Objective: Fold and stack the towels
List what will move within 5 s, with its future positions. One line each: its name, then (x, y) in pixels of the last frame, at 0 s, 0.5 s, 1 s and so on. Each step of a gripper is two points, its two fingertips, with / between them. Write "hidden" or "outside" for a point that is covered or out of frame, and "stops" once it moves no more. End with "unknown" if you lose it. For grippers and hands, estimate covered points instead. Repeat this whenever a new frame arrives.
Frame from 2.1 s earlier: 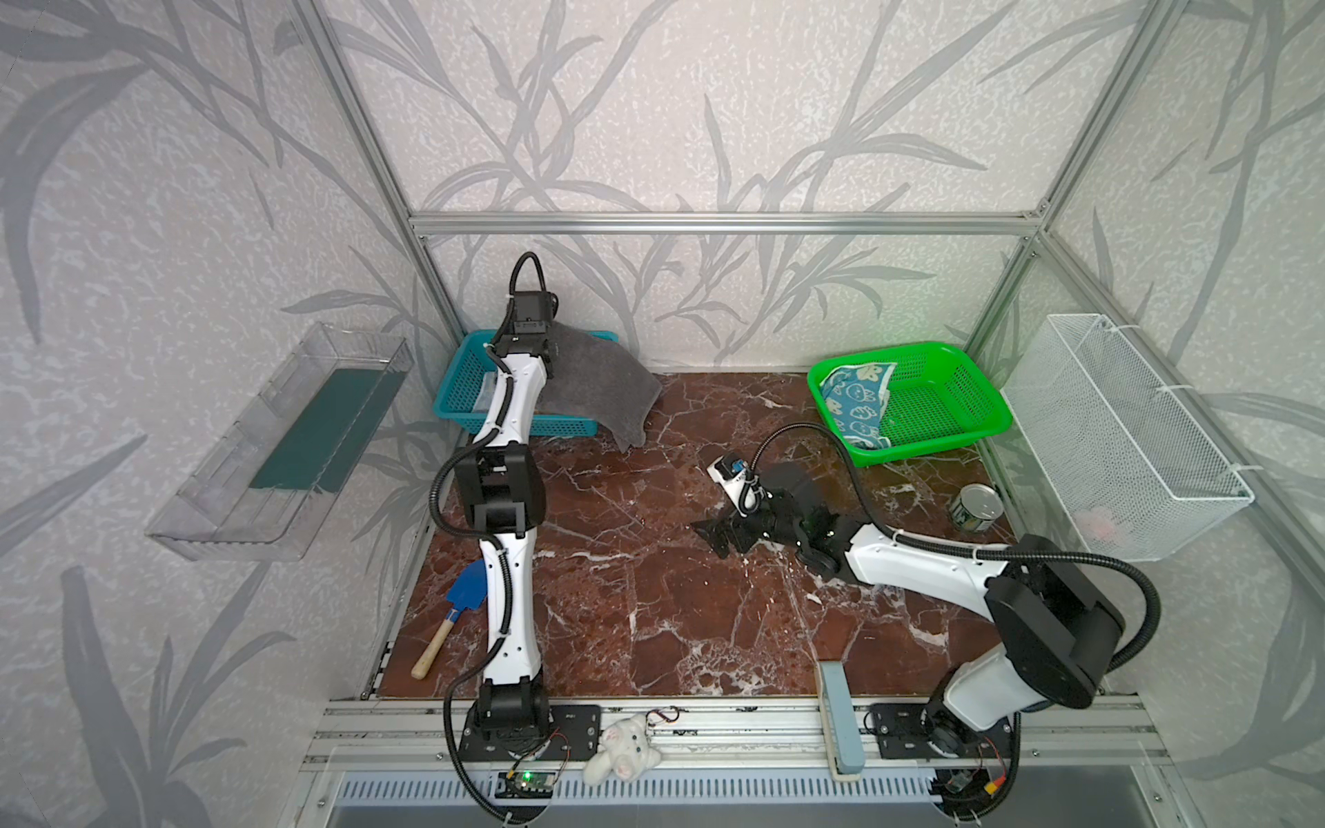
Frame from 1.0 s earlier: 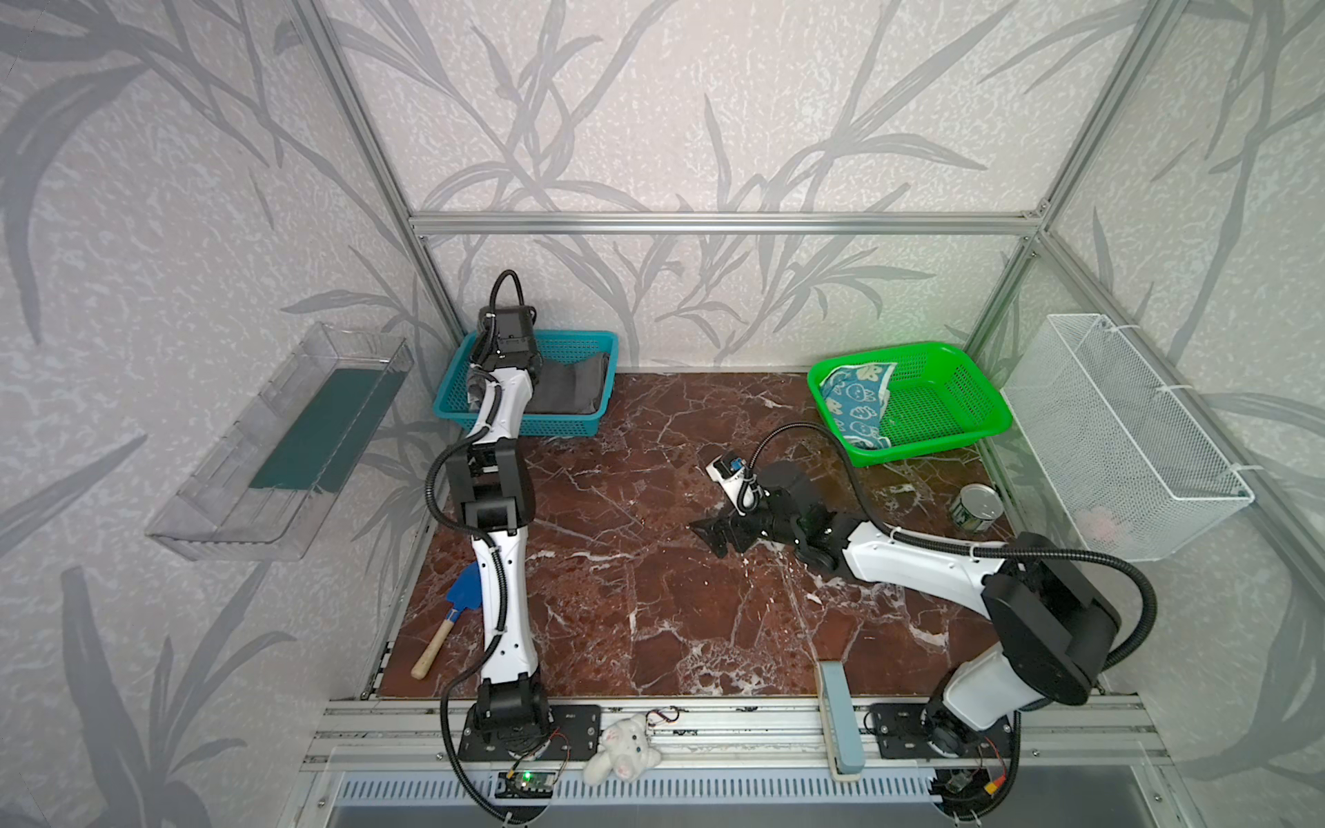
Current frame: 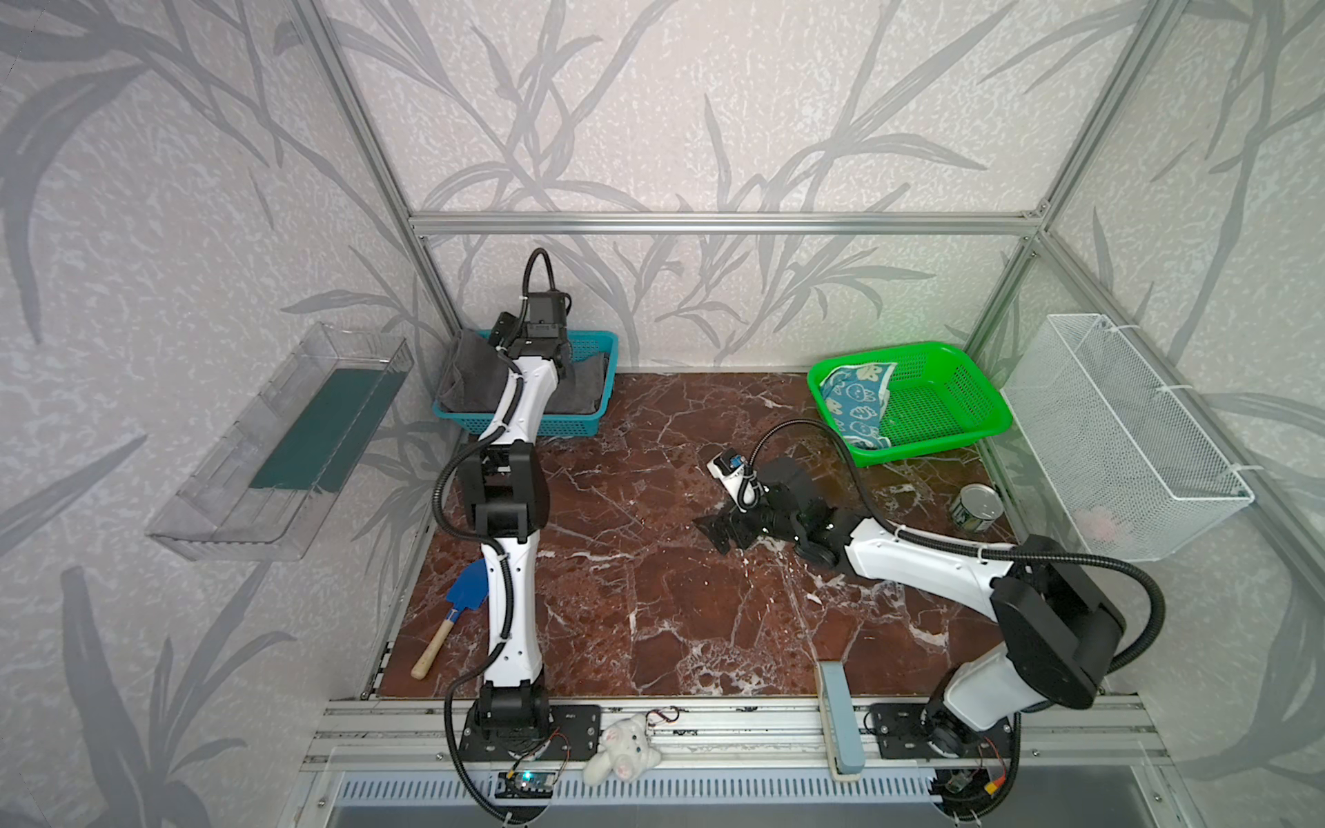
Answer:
blue and cream rabbit towel: (859, 402) (859, 402) (859, 402) (859, 402) (858, 406) (848, 402) (790, 383) (769, 424) (757, 480) (748, 511) (745, 505)
robot's left gripper: (496, 329)/(538, 350) (556, 302)/(609, 318) (627, 386)/(676, 410) (644, 445)/(691, 463) (651, 452)/(697, 469) (654, 441)/(700, 459) (652, 416)/(701, 435) (617, 416)/(671, 441) (619, 432)/(670, 455) (595, 435)/(648, 452) (586, 445)/(639, 459)
robot's right gripper: (696, 521)/(731, 487) (764, 439)/(811, 416) (845, 388)/(890, 380) (846, 409)/(881, 404) (851, 434)/(861, 433) (864, 397)/(868, 396) (818, 348)/(822, 346) (774, 428)/(776, 427) (761, 491)/(790, 472) (767, 564)/(778, 533) (750, 582)/(761, 563)

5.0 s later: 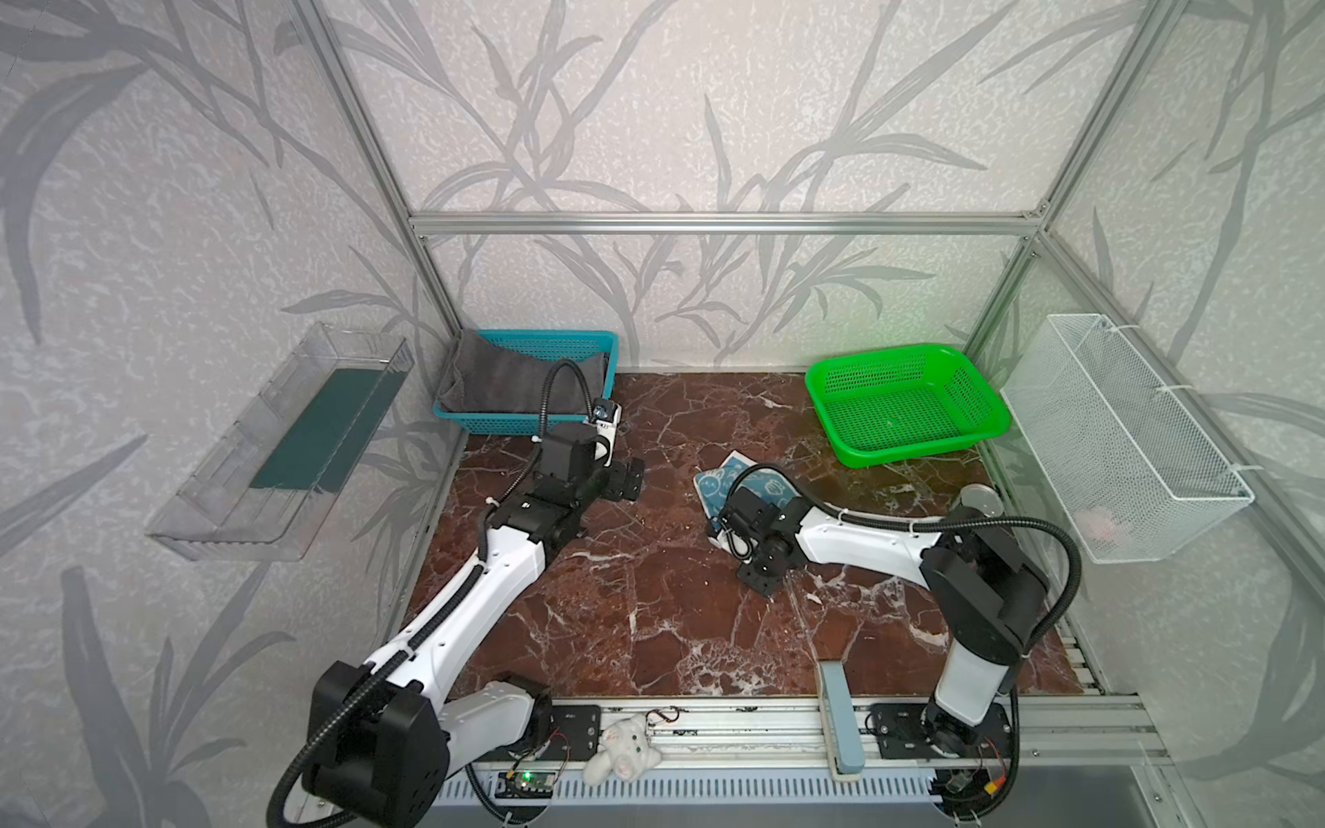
blue and cream rabbit towel: (745, 505) (747, 497) (752, 482) (758, 486) (760, 486) (761, 486) (764, 484) (767, 478) (760, 480) (748, 493) (742, 497)
robot's left gripper: (587, 445)/(640, 458) (590, 444)/(642, 459) (646, 460)/(688, 493) (691, 471)/(727, 509) (713, 494)/(745, 536) (722, 509)/(753, 541) (731, 510)/(744, 522) (729, 506)/(729, 507) (698, 458)/(699, 458) (688, 491)/(688, 492) (687, 515)/(687, 516)
robot's right gripper: (752, 584)/(763, 564) (756, 561)/(757, 559) (759, 466)/(760, 465) (768, 466)/(769, 465) (769, 458)/(770, 457) (770, 448)/(771, 448) (774, 445)/(775, 444) (783, 445)/(784, 444) (796, 461)/(797, 460) (784, 534)/(798, 526) (779, 558)/(799, 531)

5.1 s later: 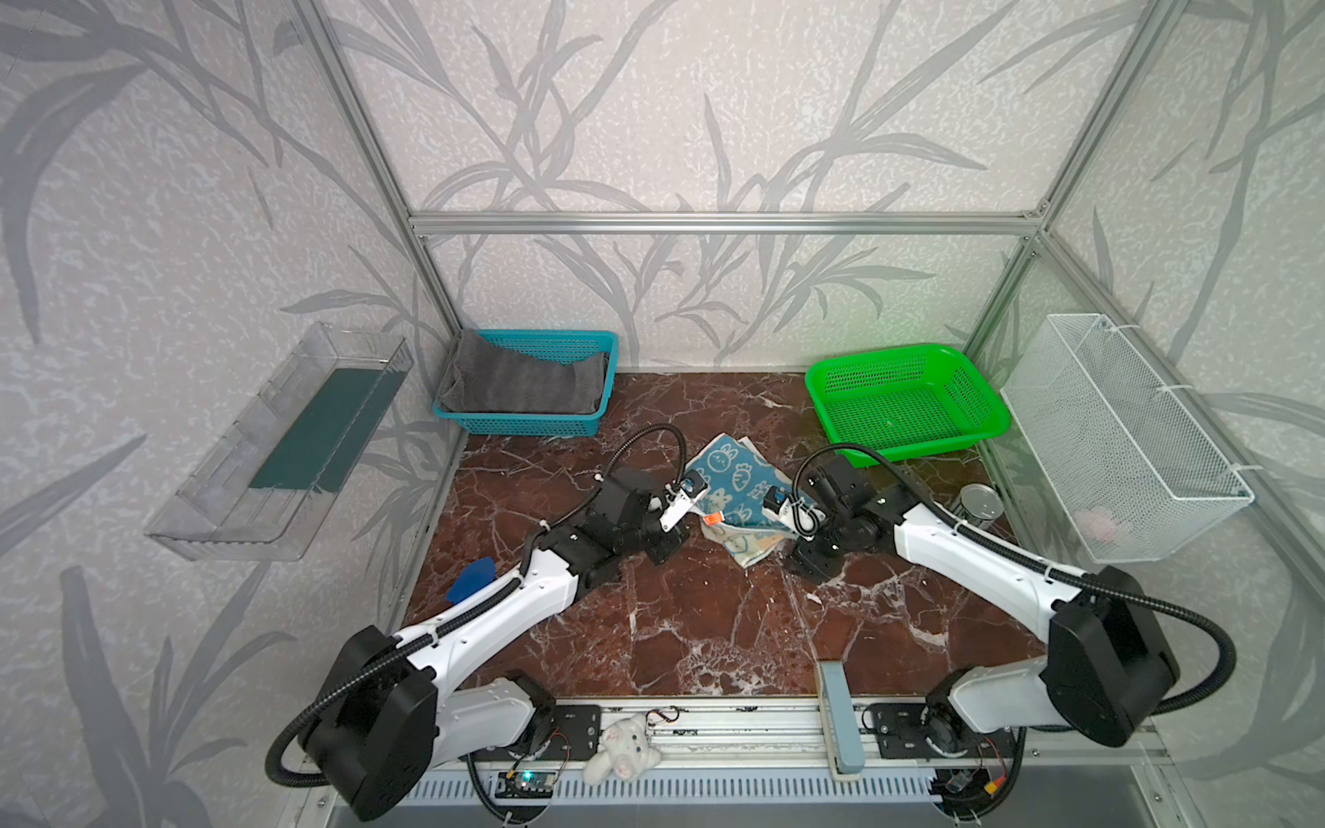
blue and cream rabbit towel: (741, 497) (741, 497) (745, 485) (742, 479) (722, 514) (711, 532) (700, 524) (696, 542) (694, 553) stops
robot's left gripper: (687, 515)/(687, 516) (686, 517)/(686, 518) (672, 496)/(672, 497) (649, 401)/(650, 402) (647, 418)/(648, 420) (651, 407)/(651, 407) (655, 413)/(656, 414) (642, 460)/(642, 461) (633, 522)/(634, 523) (632, 545)/(633, 546) (623, 554)/(625, 557)
robot's right gripper: (787, 569)/(805, 539) (782, 543)/(788, 528) (785, 498)/(786, 496) (819, 422)/(820, 419) (843, 439)/(844, 436) (787, 417)/(788, 416) (771, 429)/(772, 428) (760, 491)/(760, 489) (757, 553)/(757, 552) (756, 594)/(756, 592) (752, 613)/(752, 606)

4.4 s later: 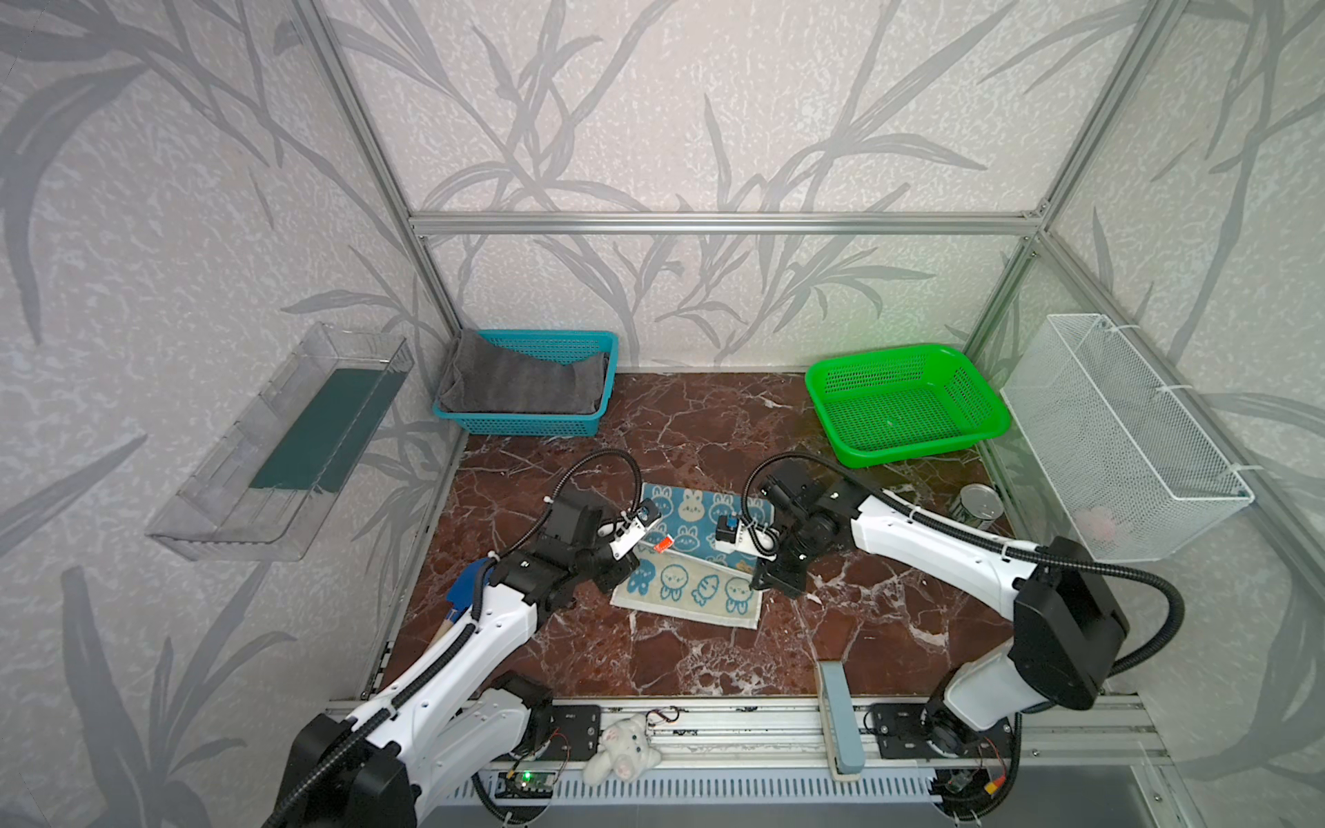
robot's left gripper: (632, 543)/(632, 543) (626, 551)/(627, 552) (613, 555)/(626, 576) (600, 527)/(618, 547) (590, 494)/(619, 510) (597, 481)/(631, 494) (619, 493)/(650, 492) (635, 505)/(659, 498) (640, 509)/(664, 502) (631, 508)/(658, 501) (637, 491)/(661, 486)
robot's right gripper: (756, 587)/(756, 586) (752, 602)/(752, 598) (758, 638)/(760, 617) (750, 612)/(755, 597) (752, 622)/(752, 621) (768, 597)/(776, 582) (754, 488)/(778, 482) (753, 491)/(777, 493) (750, 489)/(773, 490) stops

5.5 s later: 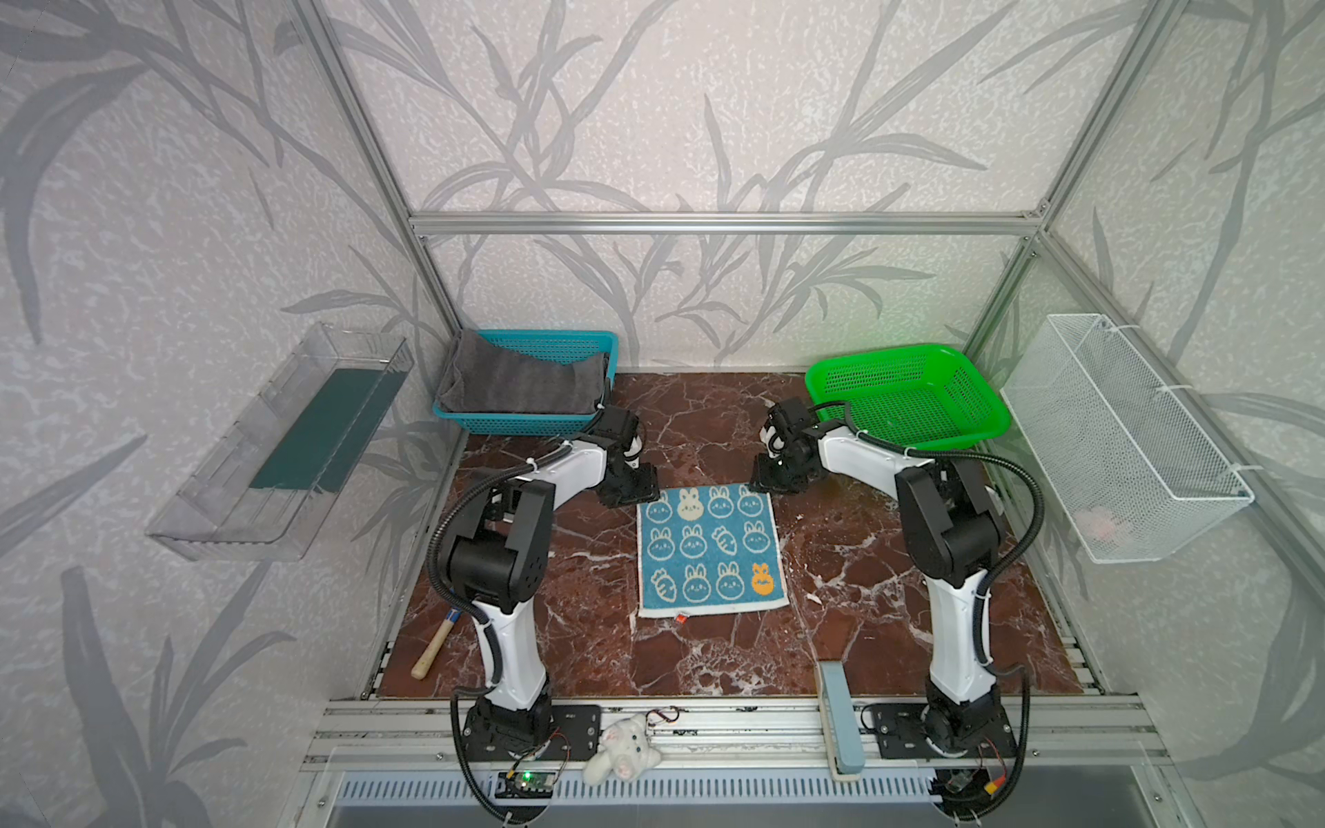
robot's left gripper: (633, 500)/(658, 495) (644, 501)/(656, 498) (656, 485)/(657, 485) (654, 488)/(654, 488) (647, 519)/(647, 519) (652, 536)/(652, 536) (653, 559)/(653, 560) (646, 569)/(656, 573) (622, 553)/(652, 561) (650, 526)/(667, 527) (673, 578)/(674, 578)
robot's right gripper: (750, 487)/(767, 489) (755, 488)/(761, 489) (758, 484)/(759, 484) (762, 493)/(763, 493) (768, 535)/(769, 534) (770, 565)/(771, 564) (773, 573)/(774, 572) (772, 586)/(777, 583) (774, 587)/(795, 574) (759, 568)/(766, 564) (761, 605)/(764, 603)

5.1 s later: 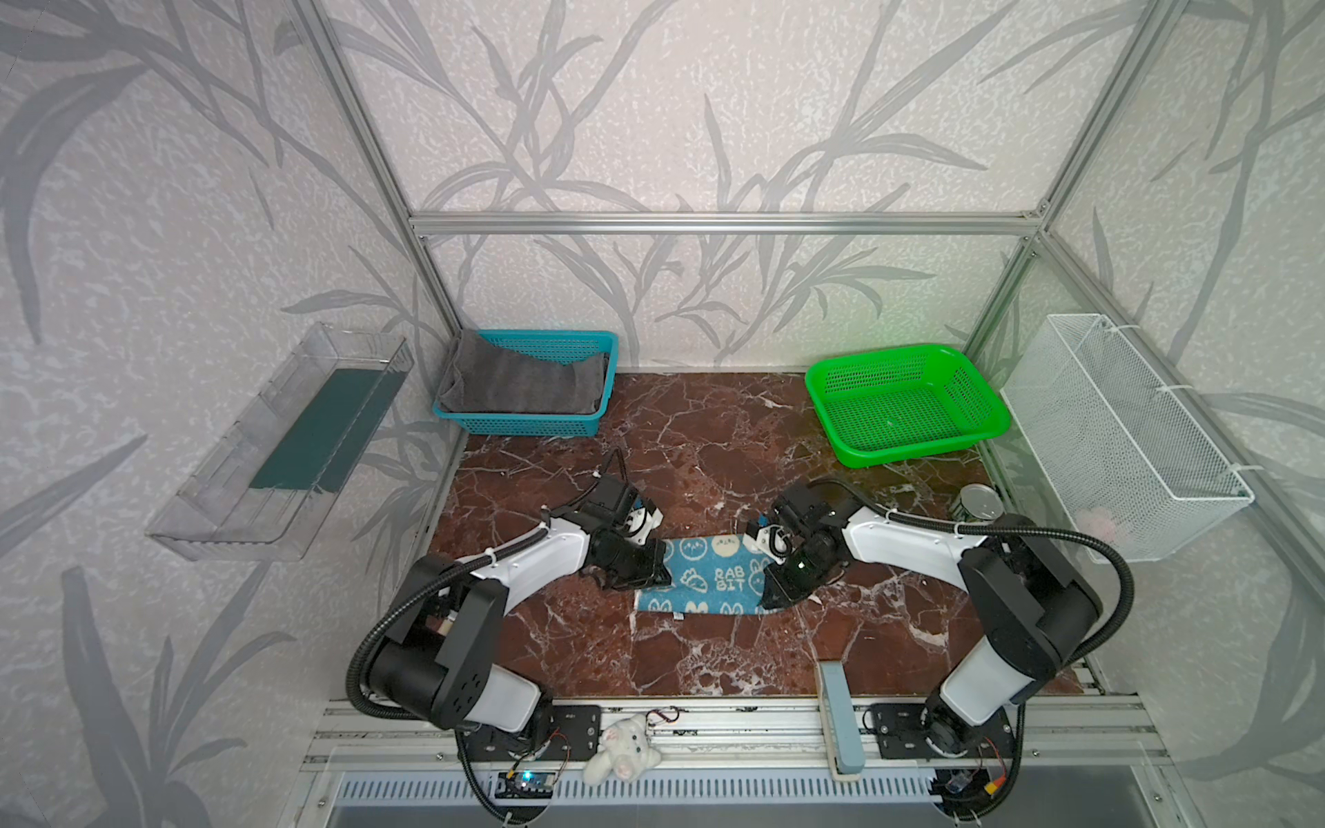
blue and cream rabbit towel: (712, 573) (720, 556) stops
robot's left gripper: (670, 582)/(671, 582) (672, 563)/(673, 563) (678, 542)/(679, 542) (670, 569)/(670, 569) (655, 501)/(677, 498) (573, 476)/(623, 461) (551, 485)/(600, 465) (560, 495)/(607, 474) (601, 535)/(638, 509) (644, 541)/(673, 512) (660, 552)/(682, 516)
robot's right gripper: (763, 607)/(766, 605) (774, 589)/(776, 588) (772, 574)/(775, 573) (771, 571)/(777, 568) (737, 566)/(758, 521) (709, 584)/(712, 531) (692, 575)/(694, 531) (695, 561)/(695, 558) (712, 557)/(712, 553) (706, 545)/(706, 542) (705, 542)/(705, 539)

